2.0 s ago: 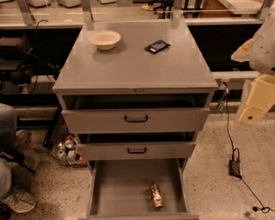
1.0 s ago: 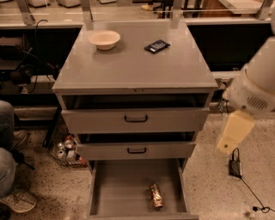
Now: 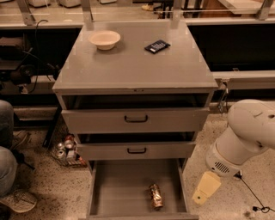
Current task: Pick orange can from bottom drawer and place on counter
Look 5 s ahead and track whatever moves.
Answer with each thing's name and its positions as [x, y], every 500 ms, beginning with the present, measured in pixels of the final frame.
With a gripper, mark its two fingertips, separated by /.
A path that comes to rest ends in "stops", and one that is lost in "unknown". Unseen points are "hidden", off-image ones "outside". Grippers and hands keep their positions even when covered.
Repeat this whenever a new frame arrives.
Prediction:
orange can: [156, 196] [156, 196] [156, 196] [156, 196] [156, 196] [156, 196] [156, 196] [156, 196] [156, 196] [154, 197] [148, 200]
robot gripper: [196, 203]/[206, 159] [181, 203]/[197, 166] [170, 205]/[185, 174] [159, 208]/[173, 182] [148, 211]/[162, 190] [148, 212]/[162, 190] [148, 209]/[163, 190] [146, 205]/[164, 189] [141, 206]/[158, 188] [138, 206]/[152, 189] [138, 204]/[150, 193]

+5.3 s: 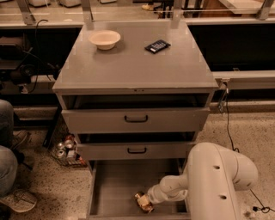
orange can: [144, 202] [143, 203] [143, 203] [142, 203] [141, 204] [140, 203] [142, 202] [141, 202] [138, 201] [134, 200] [136, 198]
robot gripper: [138, 202]/[148, 196] [139, 202]/[147, 196] [138, 203]/[146, 197] [137, 203]/[145, 197] [134, 206]/[144, 197] [131, 211]/[141, 196] [128, 213]/[137, 195] [125, 211]/[135, 193] [124, 208]/[134, 193] [125, 204]/[133, 194] [129, 202]/[139, 190]

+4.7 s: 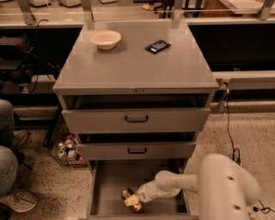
orange can: [132, 199] [141, 198] [156, 197] [167, 190] [178, 182] [188, 174] [196, 165] [209, 147] [224, 121] [234, 100] [235, 87]
robot gripper: [125, 203]/[133, 194] [134, 201]/[144, 190] [148, 201]/[157, 189] [159, 195]/[168, 181] [170, 190]/[178, 173] [180, 183]/[188, 165] [187, 176]/[196, 156] [202, 158]/[210, 137] [217, 134]/[226, 110] [228, 113]/[236, 88] [227, 102]/[235, 74]

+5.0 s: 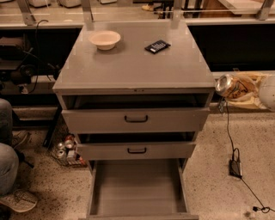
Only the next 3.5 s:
orange can: [235, 87] [227, 78] [211, 64] [190, 52] [176, 50] [164, 53] [158, 59] [158, 62]
robot gripper: [227, 102]/[235, 74] [222, 92]/[225, 65] [213, 77]/[205, 51] [194, 64]/[184, 40] [180, 61]/[169, 39] [170, 63]/[157, 42] [167, 68]/[151, 48] [172, 76]/[142, 44]

